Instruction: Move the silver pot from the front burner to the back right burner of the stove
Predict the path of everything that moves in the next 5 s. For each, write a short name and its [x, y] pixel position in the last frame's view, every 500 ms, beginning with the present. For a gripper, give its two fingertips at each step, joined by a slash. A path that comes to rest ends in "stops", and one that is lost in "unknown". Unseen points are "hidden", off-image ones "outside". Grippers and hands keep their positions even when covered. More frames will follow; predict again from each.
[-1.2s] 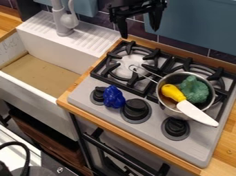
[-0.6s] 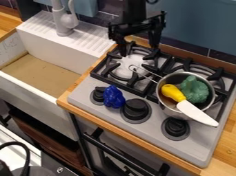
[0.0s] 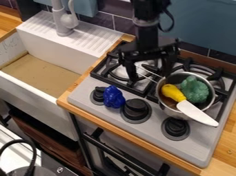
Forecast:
silver pot with wire handle: [184, 95] [184, 95] [185, 95] [185, 95] [185, 95] [183, 95] [180, 90] [183, 82] [185, 74] [183, 68] [182, 64]
toy knife with yellow handle: [189, 107] [189, 107] [189, 106] [190, 106] [190, 106] [188, 106] [187, 100] [190, 91] [194, 81] [192, 74] [191, 70]
green toy broccoli: [194, 90] [194, 90] [194, 89] [195, 89] [194, 89] [193, 89] [190, 85] [191, 76] [192, 68] [190, 61] [189, 57]
black robot gripper: [135, 82]/[166, 76] [146, 96]/[180, 89] [144, 106]/[179, 97] [140, 107]/[174, 98] [141, 108]/[169, 100] [147, 109]/[163, 104] [153, 103]/[161, 100] [157, 93]/[165, 90] [161, 83]/[169, 80] [160, 78]/[168, 75] [155, 75]/[168, 70]

